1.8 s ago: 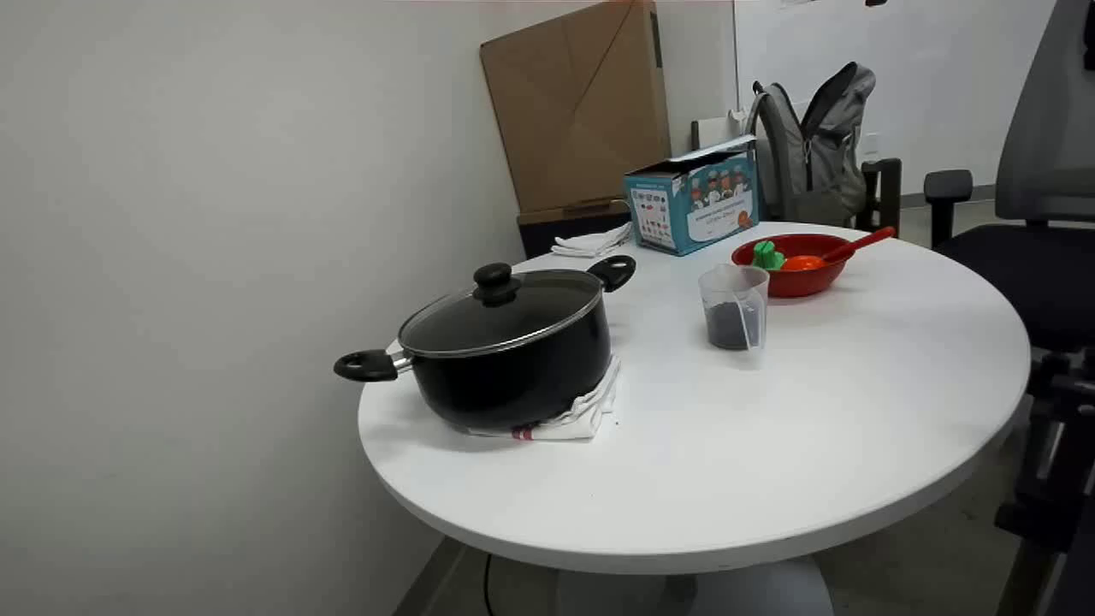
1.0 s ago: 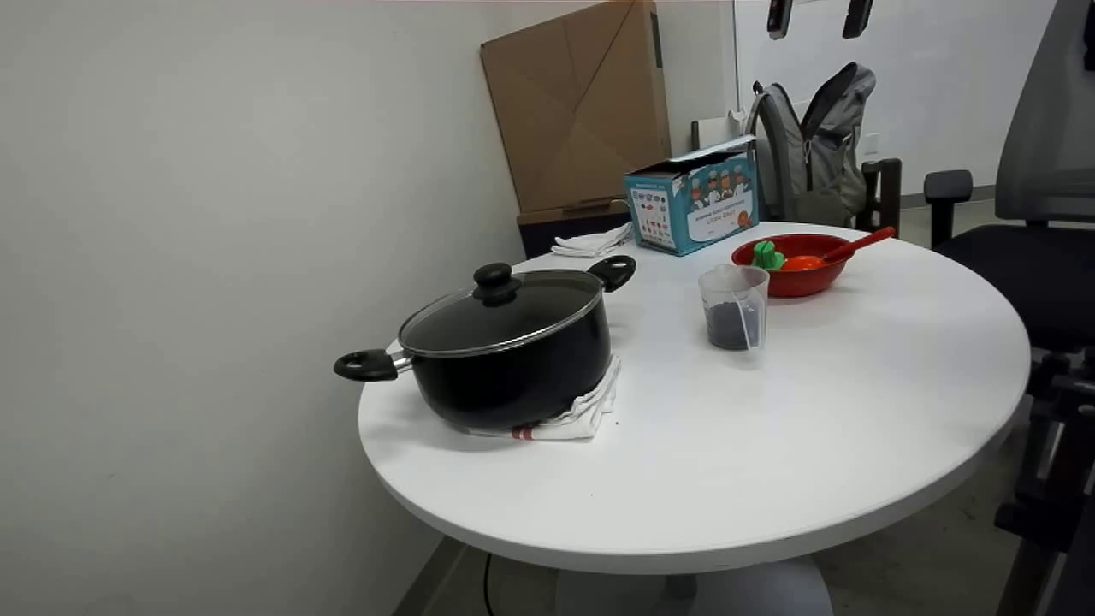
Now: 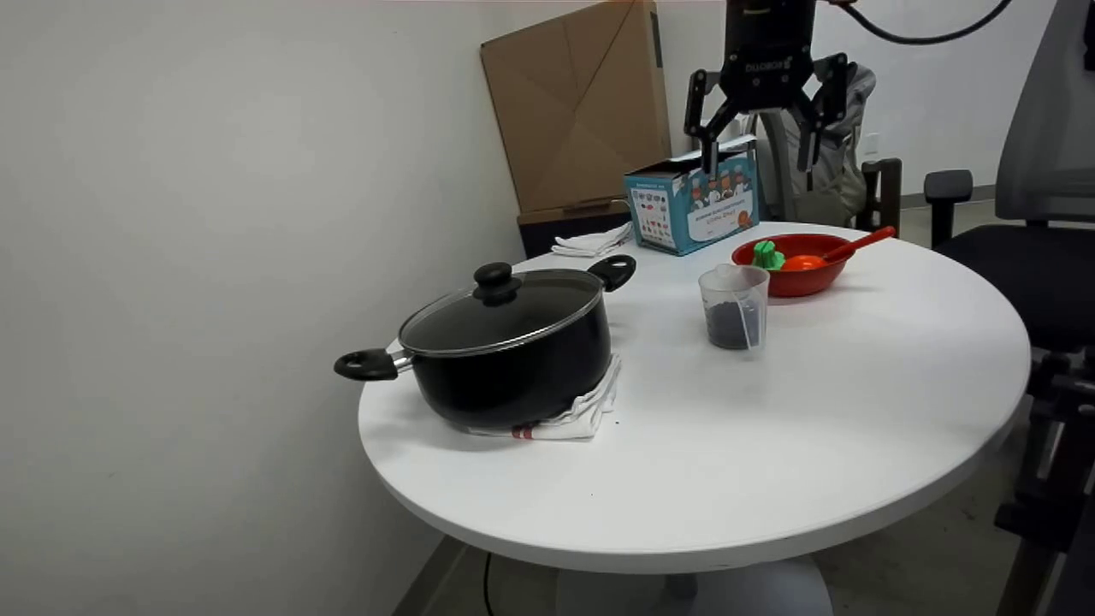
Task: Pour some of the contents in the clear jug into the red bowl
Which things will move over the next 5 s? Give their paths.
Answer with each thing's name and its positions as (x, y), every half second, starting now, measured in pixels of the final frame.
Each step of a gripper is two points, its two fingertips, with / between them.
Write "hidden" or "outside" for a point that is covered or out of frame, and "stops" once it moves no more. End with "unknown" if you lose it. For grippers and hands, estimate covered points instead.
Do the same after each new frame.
clear plastic measuring jug: (734, 310) (734, 310) (734, 310) (734, 310) (734, 310) (734, 300) (737, 259) (734, 222) (747, 202) (767, 193) (784, 189)
gripper: (799, 171)/(715, 179) (798, 235)/(714, 244) (801, 286)/(718, 297) (796, 306)/(715, 318) (773, 326)/(733, 332) (763, 327)/(742, 330) (754, 280)/(735, 282) (743, 240)/(725, 239) (740, 208)/(723, 205) (783, 173)/(765, 170) (802, 158)/(784, 155)

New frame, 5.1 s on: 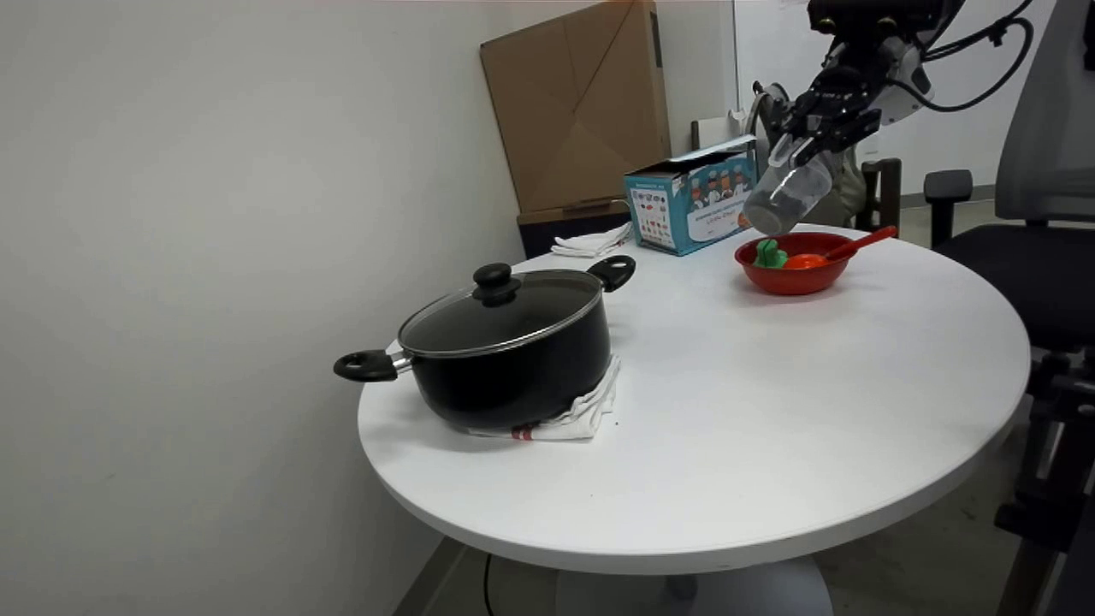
clear plastic measuring jug: (789, 188) (766, 202) (766, 202) (767, 201) (769, 200) (771, 199) (770, 197) (769, 195) (766, 194) (763, 193) (754, 182)
gripper: (798, 168)/(780, 165) (768, 182)/(753, 179) (771, 178)/(757, 175) (776, 174)/(762, 171) (776, 163)/(762, 162) (783, 161)/(769, 161) (783, 160)/(769, 160) (782, 158)/(768, 158) (779, 154)/(765, 154) stops

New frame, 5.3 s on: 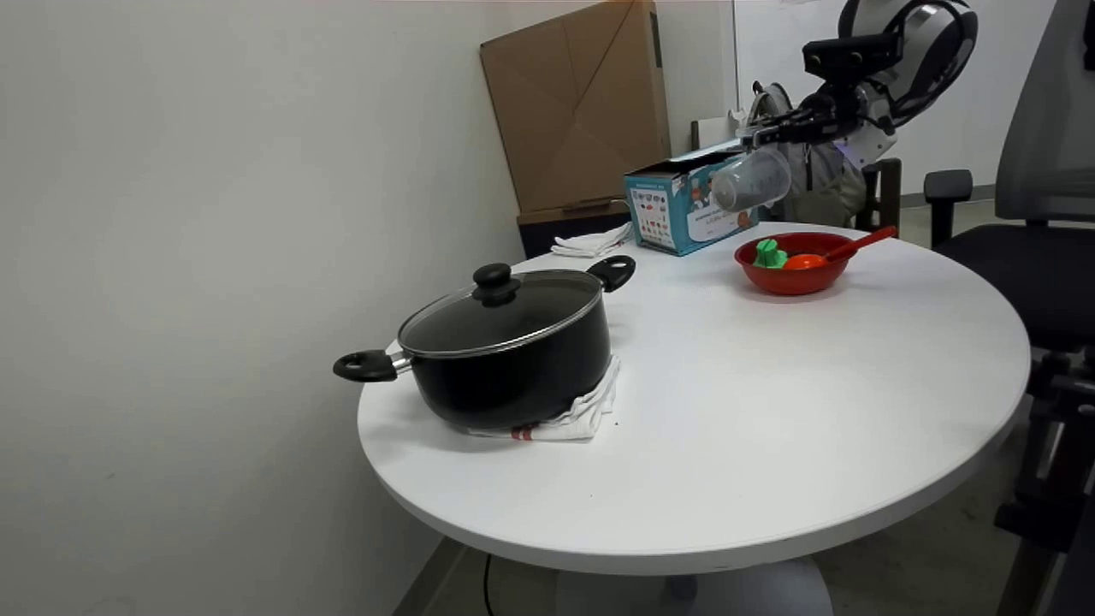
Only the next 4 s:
clear plastic measuring jug: (749, 176) (732, 183) (734, 214) (738, 248) (742, 279) (750, 292) stops
gripper: (758, 145)/(746, 144) (739, 156)/(724, 154) (706, 176)/(689, 175) (722, 227)/(702, 228) (782, 300)/(763, 304) (794, 303)/(767, 313) (796, 253)/(738, 274) (809, 259)/(745, 281) (801, 242)/(737, 262)

